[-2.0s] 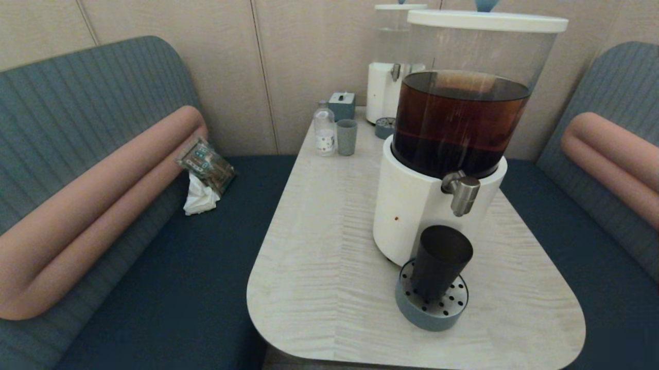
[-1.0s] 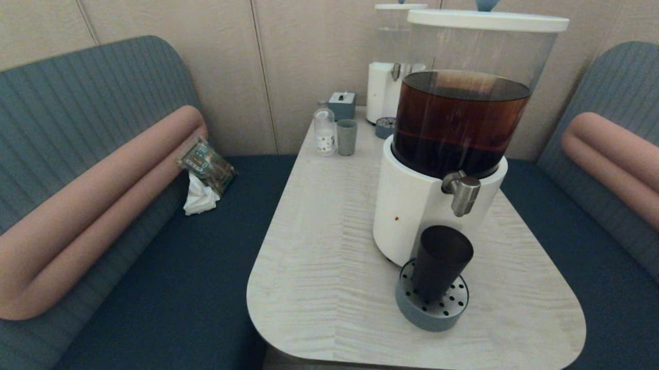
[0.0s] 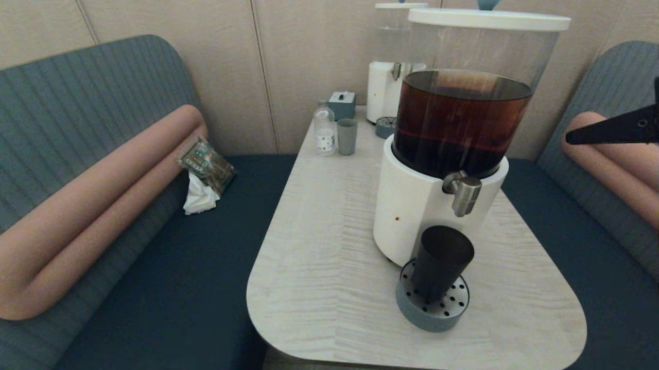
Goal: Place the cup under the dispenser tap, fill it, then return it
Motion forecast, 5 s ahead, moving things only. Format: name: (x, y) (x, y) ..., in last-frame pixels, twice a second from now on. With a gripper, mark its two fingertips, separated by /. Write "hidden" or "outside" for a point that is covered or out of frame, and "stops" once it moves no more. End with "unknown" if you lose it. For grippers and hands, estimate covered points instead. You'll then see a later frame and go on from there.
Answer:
robot's right gripper: (570, 138)/(571, 138) (525, 153)/(526, 153) (493, 164)/(494, 165) (491, 168)/(492, 168) (481, 174)/(482, 174) (479, 175)/(479, 175) (475, 173)/(476, 173) (476, 172)/(477, 173) (478, 171)/(479, 171) (477, 166)/(478, 166) (485, 160)/(486, 160)

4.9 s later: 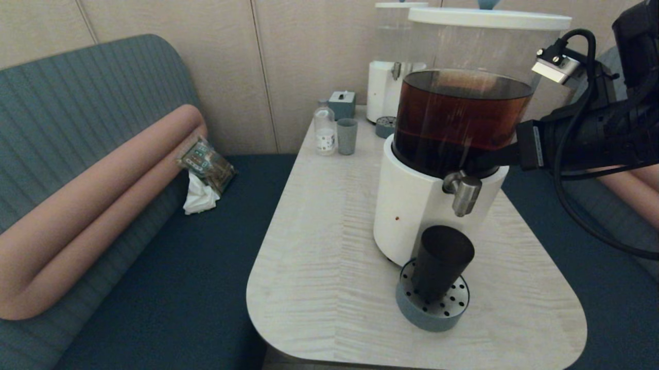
robot's right gripper: (485, 160)/(486, 160) (478, 163)/(479, 164) (469, 170)/(470, 170) (464, 170)/(465, 170) (457, 173)/(457, 173) (455, 175)/(456, 175) (476, 157)/(477, 157) (522, 139)/(524, 139) outside outside outside

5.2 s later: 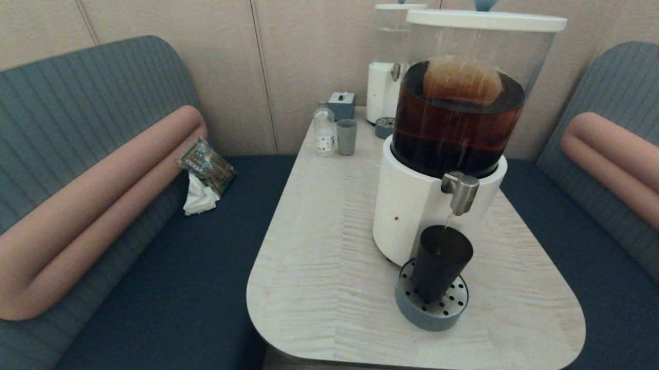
robot's left gripper: outside outside outside outside outside outside outside (121, 136)/(122, 136) (281, 141)/(282, 141) (360, 163)/(360, 163) (406, 185)/(407, 185)

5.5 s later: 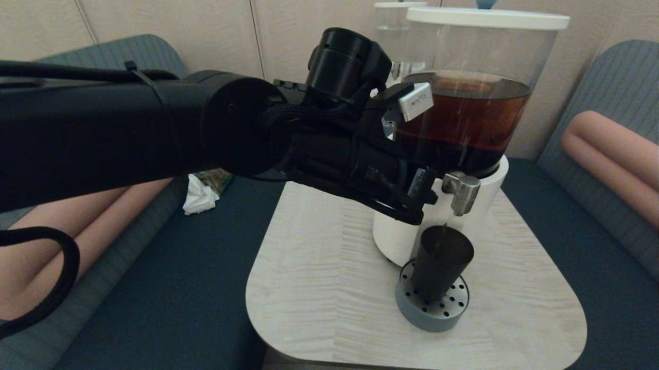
robot's left gripper: (436, 191)/(437, 192) (442, 181)/(443, 182) (444, 180)/(445, 181) (444, 178)/(445, 179) (440, 171)/(441, 171) (441, 164)/(442, 164) (441, 169)/(442, 169) (441, 174)/(442, 174) (443, 176)/(444, 177) (447, 171)/(448, 172) (454, 172)/(455, 173)

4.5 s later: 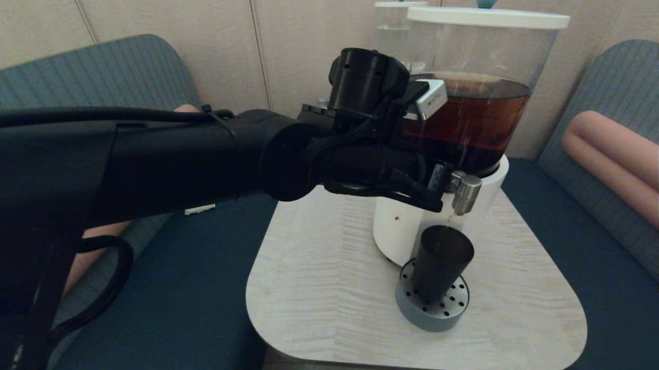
robot's left gripper: (447, 171)/(448, 172) (453, 172)/(454, 173) (461, 170)/(462, 170) (468, 171)/(469, 171) (470, 173)/(472, 174) (428, 184)/(429, 185) (310, 170)/(311, 170) (201, 113)/(202, 113) (159, 171)/(160, 172) (159, 225)/(159, 226) (172, 240)/(172, 241)

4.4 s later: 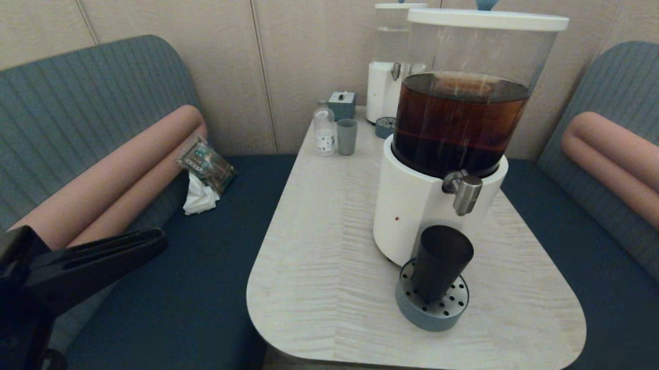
robot's left gripper: (157, 229)/(157, 230) (168, 232)/(168, 233) (203, 238)/(209, 258) (267, 233)/(281, 264) (330, 223)/(349, 256) (367, 224)/(392, 261) (386, 223)/(414, 261) (402, 227)/(433, 266) (400, 237)/(430, 277) (404, 244)/(434, 286) (409, 243)/(441, 285)

